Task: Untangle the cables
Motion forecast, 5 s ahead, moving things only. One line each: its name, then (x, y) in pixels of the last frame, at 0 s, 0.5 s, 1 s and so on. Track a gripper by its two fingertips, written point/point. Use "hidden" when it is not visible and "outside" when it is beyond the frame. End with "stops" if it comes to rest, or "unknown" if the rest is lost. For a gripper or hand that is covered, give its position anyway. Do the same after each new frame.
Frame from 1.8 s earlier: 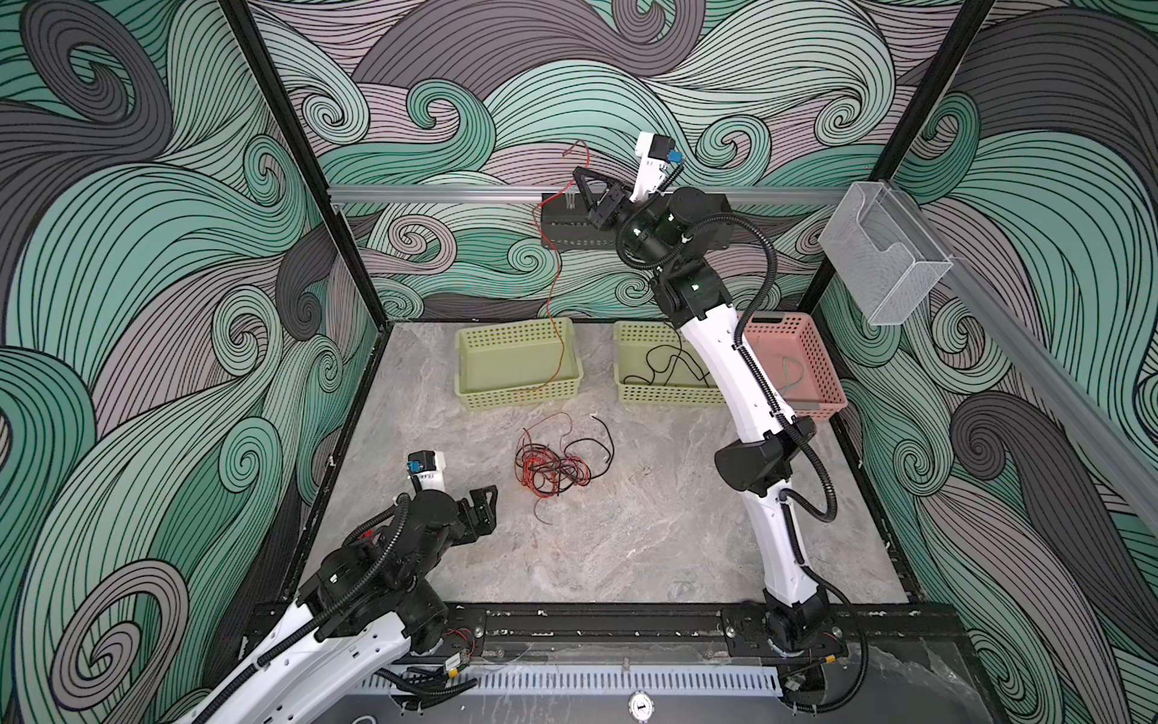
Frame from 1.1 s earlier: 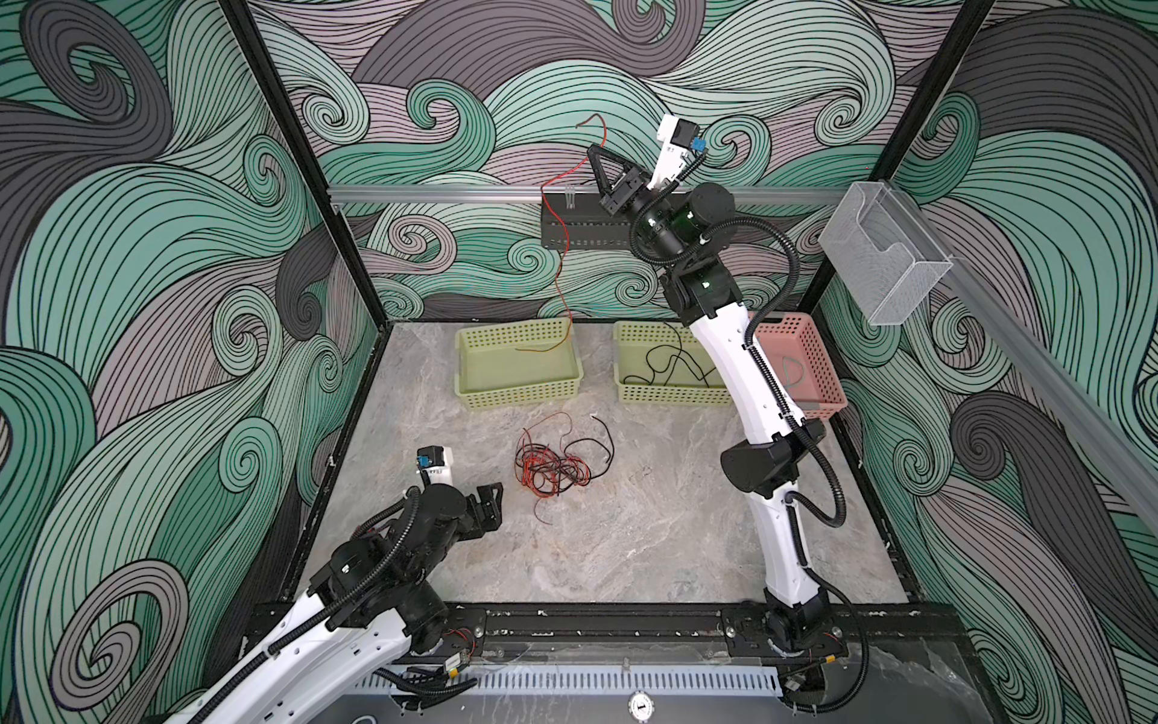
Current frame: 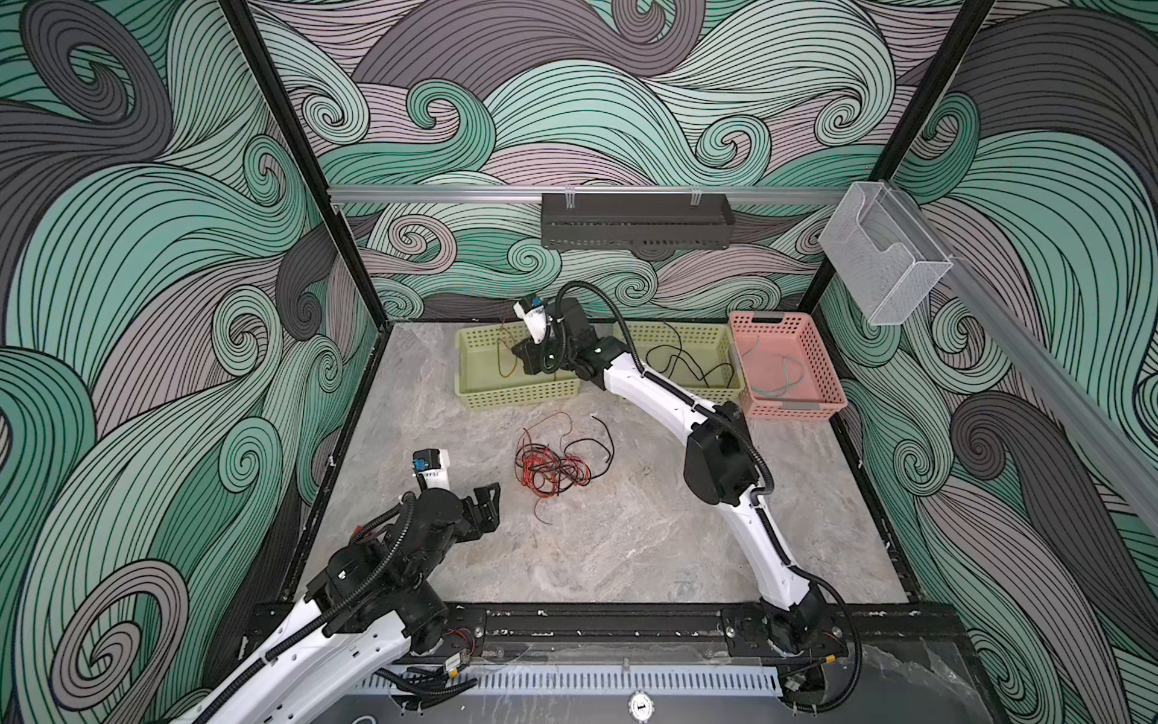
red cable: (546, 472) (546, 472) (546, 472) (546, 472) (548, 472) (558, 479) (571, 482) (568, 451) (565, 420) (563, 405) (530, 424)
black cable: (572, 456) (572, 456) (572, 456) (572, 456) (574, 460) (599, 468) (627, 473) (613, 468) (598, 463) (577, 463) (631, 469)
red cable: (552, 471) (552, 471) (552, 471) (554, 471) (559, 468) (591, 468) (628, 467) (609, 460) (590, 453) (579, 469) (646, 480)
black cable: (554, 465) (554, 465) (554, 465) (554, 465) (561, 467) (589, 473) (617, 478) (606, 473) (595, 467) (575, 469) (631, 471)
thin red wire: (546, 463) (546, 463) (546, 463) (546, 463) (551, 467) (575, 476) (603, 483) (593, 470) (584, 458) (568, 453) (628, 454)
thin black wire: (546, 467) (546, 467) (546, 467) (546, 467) (555, 469) (583, 476) (610, 482) (601, 475) (592, 468) (572, 469) (626, 474)
left gripper: (498, 483)/(480, 487) (502, 483)/(484, 485) (522, 477)/(511, 473) (540, 479)/(532, 471) (540, 477)/(535, 471) (530, 477)/(527, 473) (524, 474)/(520, 470) (537, 436)/(533, 431) (550, 398)/(546, 393) (557, 375)/(554, 369) (507, 371)/(503, 366)
right gripper: (512, 351)/(516, 346) (535, 365)/(540, 356) (573, 428)/(581, 419) (583, 459)/(590, 451) (587, 452)/(591, 447) (635, 429)/(639, 426) (685, 410)/(689, 406) (646, 431)/(651, 426) (606, 452)/(613, 446) (586, 462)/(593, 454) (646, 467)/(650, 462)

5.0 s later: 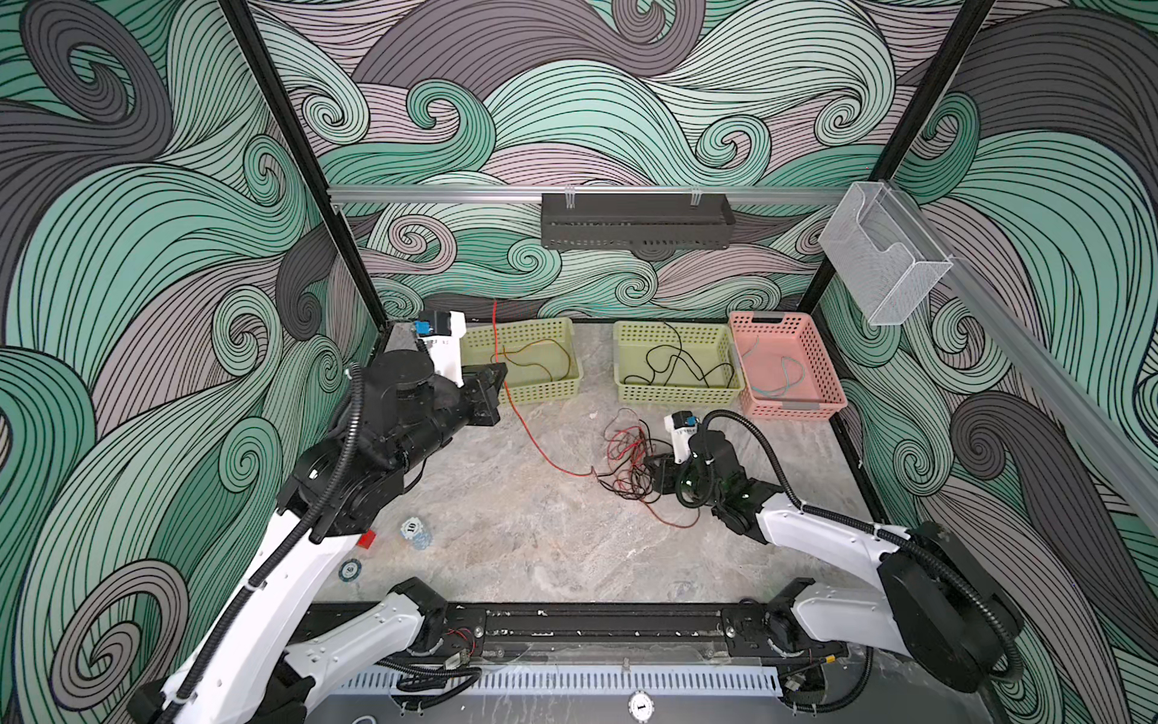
red cable: (530, 424) (432, 295) (485, 329) (508, 357) (517, 367) stops
black cable: (631, 469) (642, 478) (642, 480) (645, 487) (622, 501) (609, 505) (609, 503) (612, 501) (611, 481) (611, 449) (613, 417)
red cable: (646, 480) (653, 492) (657, 496) (661, 500) (639, 509) (627, 512) stops
black cable: (631, 471) (642, 480) (642, 481) (647, 489) (625, 503) (612, 508) (613, 507) (616, 507) (618, 500) stops
thin red wire: (628, 454) (642, 462) (642, 465) (647, 470) (619, 486) (603, 494) (604, 493) (608, 491) stops
thin black wire: (626, 474) (635, 481) (633, 485) (638, 491) (615, 504) (600, 508) (600, 507) (603, 507) (604, 500) (603, 494) (599, 491)
left gripper: (507, 371)/(503, 366) (436, 290)/(431, 284) (483, 302)/(478, 297) (507, 337)/(499, 336) (525, 387)/(514, 378) (555, 462)/(544, 447) (575, 498)/(569, 481) (583, 500)/(578, 484) (592, 489)/(583, 474) (593, 484)/(579, 472) (589, 489)/(571, 479)
right gripper: (646, 467)/(650, 462) (659, 472)/(662, 467) (655, 476)/(659, 471) (658, 484)/(662, 478) (625, 498)/(630, 492) (611, 501)/(621, 491) (611, 499)/(623, 488) (616, 501)/(625, 491) (615, 475)/(620, 468) (616, 436)/(619, 430) (622, 399)/(626, 393)

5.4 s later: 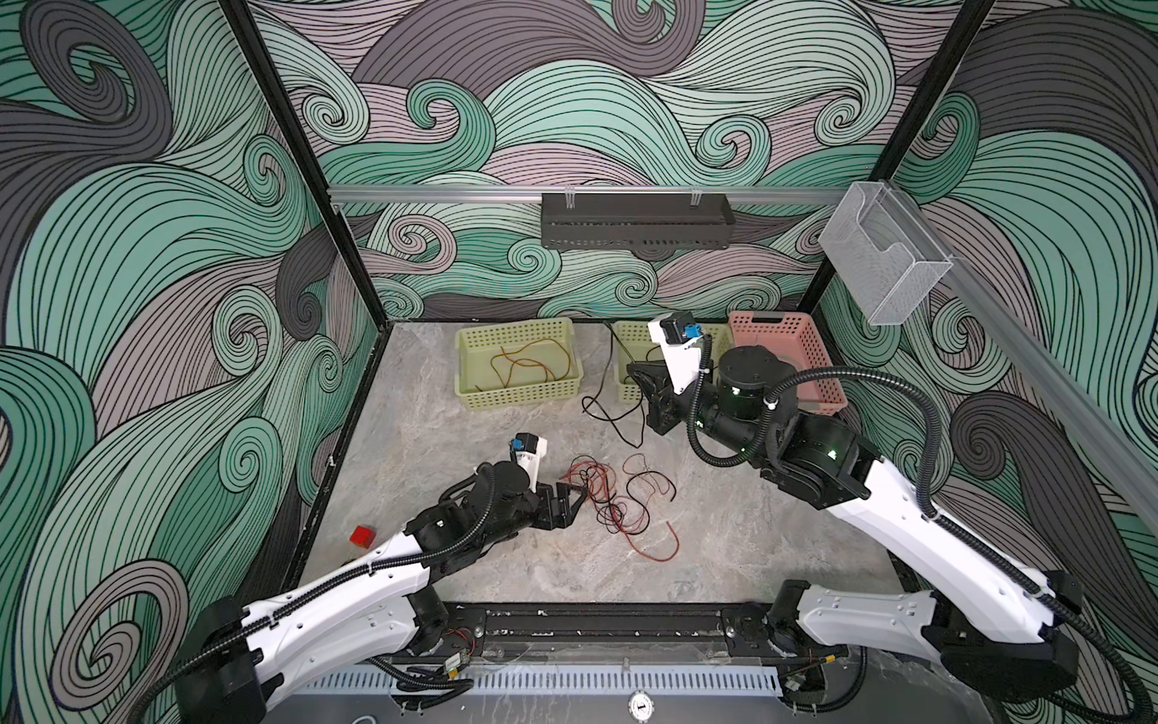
black cable: (615, 391) (599, 398) (633, 396) (659, 361) (684, 326) (674, 335) (665, 345) (655, 355) stops
left gripper: (586, 492)/(565, 485) (628, 472)/(601, 463) (601, 469)/(583, 463) (568, 478)/(545, 477) (536, 487)/(507, 491) (538, 487)/(509, 491) (540, 488)/(511, 491) (543, 489)/(514, 491) (559, 493)/(538, 489) (575, 498)/(562, 487) (590, 500)/(583, 485)
right gripper: (628, 369)/(631, 364) (608, 382)/(613, 376) (684, 358)/(688, 353) (701, 313)/(705, 308) (718, 268)/(722, 262) (702, 291)/(707, 285) (686, 314)/(692, 307) (669, 337)/(677, 329) (658, 385)/(667, 377) (648, 434)/(657, 424) (632, 474)/(642, 464)

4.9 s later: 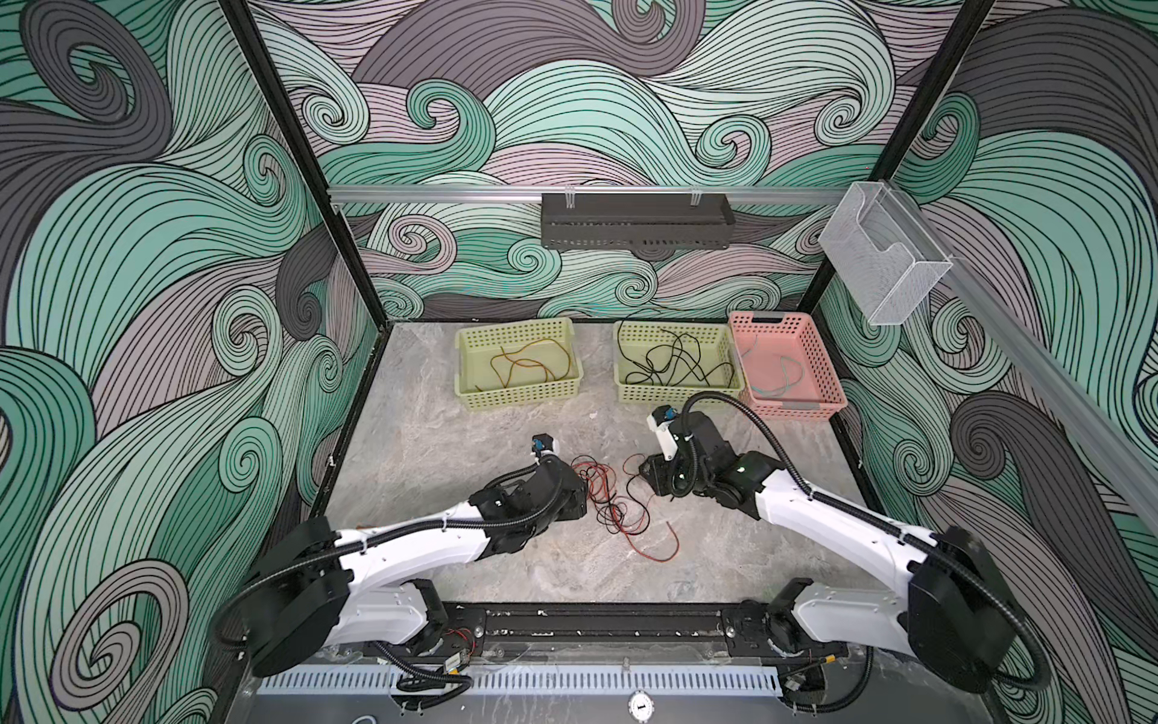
red cable: (622, 512) (622, 512) (612, 490) (599, 468) (627, 437) (675, 403) (724, 362) (702, 322) (604, 309) (548, 311) (538, 355)
black cable: (622, 492) (622, 492) (613, 488) (603, 485) (585, 481) (574, 485) (566, 489) stops
thin red wire: (615, 487) (615, 487) (607, 483) (598, 481) stops
thin black wire: (597, 489) (597, 489) (586, 483) (572, 481) (554, 484) (540, 489) (531, 493) stops
left gripper: (588, 501)/(581, 485) (597, 496)/(592, 485) (572, 499)/(568, 492) (549, 507)/(545, 502) (532, 516)/(528, 511) (521, 519)/(517, 513) (515, 519)/(511, 514) (515, 496)/(505, 490) (501, 461)/(484, 459) (463, 463)/(449, 472) (451, 468)/(433, 481)
right gripper: (639, 472)/(650, 462) (606, 480)/(612, 472) (607, 463)/(612, 457) (615, 445)/(619, 441) (675, 414)/(679, 409) (738, 380)/(743, 375) (784, 332)/(790, 327) (743, 288)/(748, 283) (627, 284)/(631, 279) (548, 279)/(552, 275) (536, 324)/(539, 319)

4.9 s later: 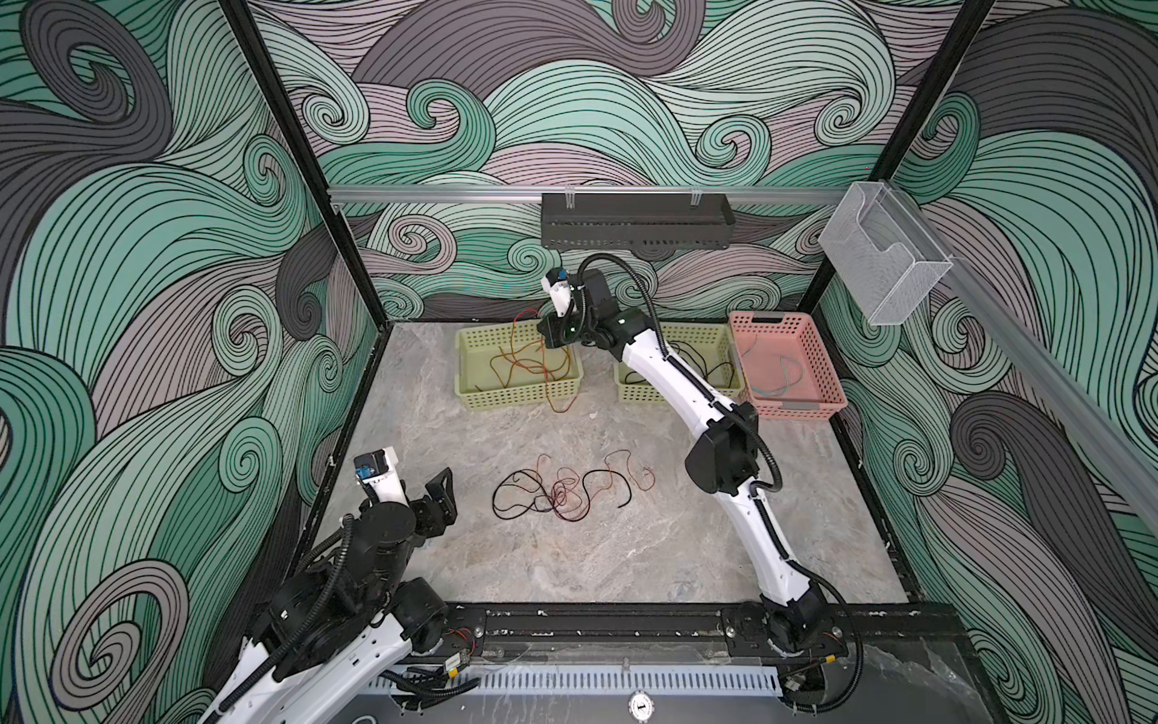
red cable: (541, 357) (527, 349) (512, 321) (514, 344) (527, 361) stops
left gripper: (449, 469)/(431, 481) (458, 467)/(441, 478) (460, 467)/(443, 478) (462, 466)/(445, 476) (472, 465)/(455, 472) (522, 484)/(513, 473) (558, 499)/(553, 483) (565, 496)/(558, 482) (550, 490)/(543, 479) (553, 494)/(546, 483) (561, 501)/(555, 489)
right gripper: (537, 326)/(541, 320) (528, 317)/(532, 311) (528, 286)/(532, 282) (530, 327)/(535, 321) (556, 312)/(567, 304) (595, 406)/(607, 395) (603, 484)/(614, 473) (601, 492)/(611, 481) (614, 473)/(624, 464) (603, 482)/(613, 473) (586, 498)/(593, 491)

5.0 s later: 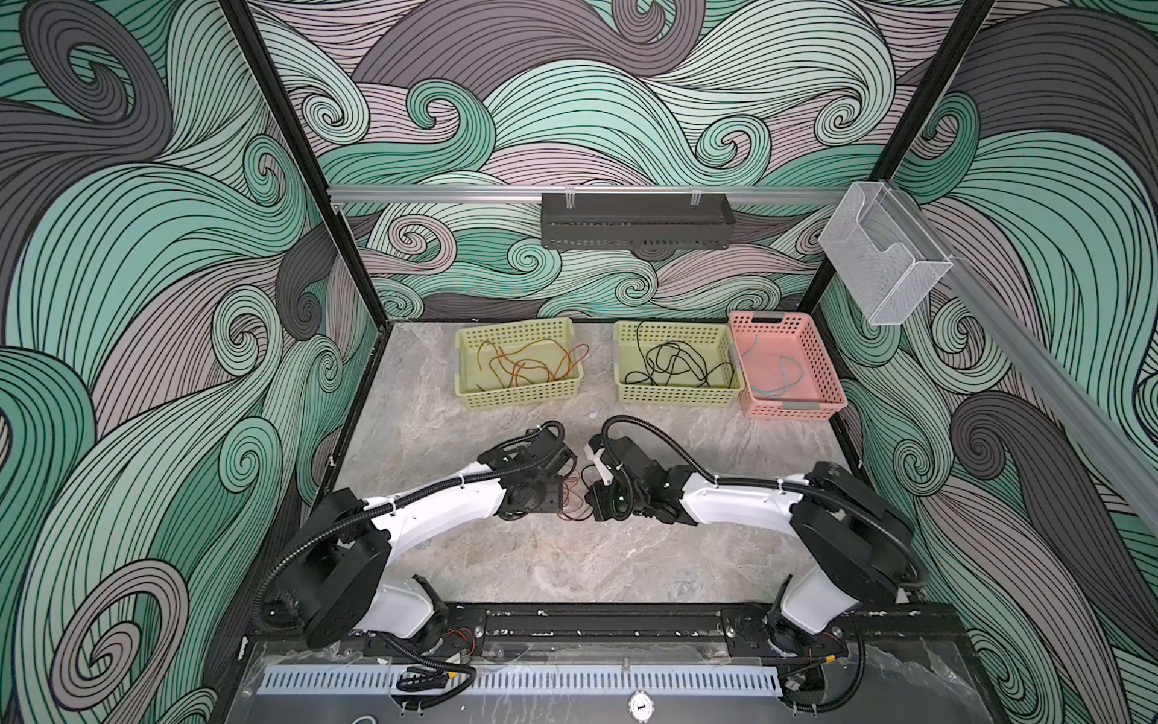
black cable: (561, 492) (617, 440) (672, 388) (687, 349) (640, 331) (637, 340) (656, 341) (669, 348) (672, 359) stops
thin red wire: (592, 483) (630, 479) (668, 475) (679, 475) (650, 481) stops
thin black wire: (525, 496) (531, 498) (537, 500) stops
left gripper: (561, 501)/(555, 489) (554, 508)/(549, 498) (547, 514)/(542, 507) (549, 505)/(542, 499) (563, 474)/(552, 465) (552, 474)/(541, 469) (542, 480)/(529, 476) (536, 483)/(521, 480) (527, 481)/(512, 479) (494, 473)/(476, 478) (469, 471)/(451, 481)
right gripper: (586, 498)/(593, 491) (640, 426)/(646, 420) (693, 354)/(699, 348) (714, 301)/(719, 296) (684, 275)/(689, 270) (668, 266)/(673, 261) (671, 286)/(676, 281) (669, 315)/(676, 310) (643, 370)/(655, 364) (578, 466)/(592, 455) (541, 530)/(554, 519)

